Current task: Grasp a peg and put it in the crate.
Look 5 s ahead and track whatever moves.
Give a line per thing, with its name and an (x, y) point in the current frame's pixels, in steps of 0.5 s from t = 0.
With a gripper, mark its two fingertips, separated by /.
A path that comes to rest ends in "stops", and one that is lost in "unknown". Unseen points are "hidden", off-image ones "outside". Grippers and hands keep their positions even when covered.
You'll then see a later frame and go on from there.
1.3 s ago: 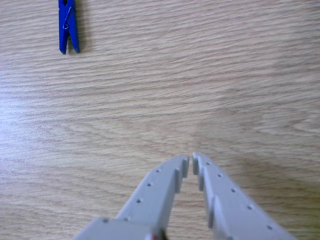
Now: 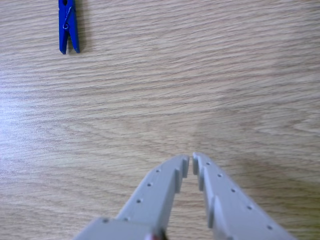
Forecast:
blue clothes peg: (67, 20) (67, 20) (67, 20) (85, 13) (108, 5) (124, 44) (135, 117) (143, 126) (151, 130) (162, 135) (174, 142)
gripper: (187, 157)/(195, 154) (187, 157)/(195, 154) (187, 157)/(195, 154) (187, 157)/(195, 154) (187, 157)/(195, 155) (167, 155)/(195, 155) (136, 153)/(194, 155) (136, 152)/(194, 155) (136, 152)/(194, 155) (136, 153)/(194, 155) (154, 154)/(195, 155)

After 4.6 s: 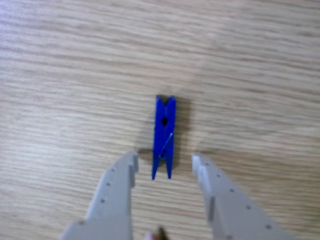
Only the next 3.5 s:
blue clothes peg: (164, 136) (176, 143) (184, 148) (185, 148) (184, 147) (184, 148) (182, 170) (191, 203)
gripper: (137, 153)/(194, 155) (158, 154)/(195, 155) (172, 155)/(196, 155) (172, 155)/(197, 155) (171, 154)/(195, 154) (171, 154)/(195, 154) (163, 154)/(194, 153) (186, 155)/(194, 154)

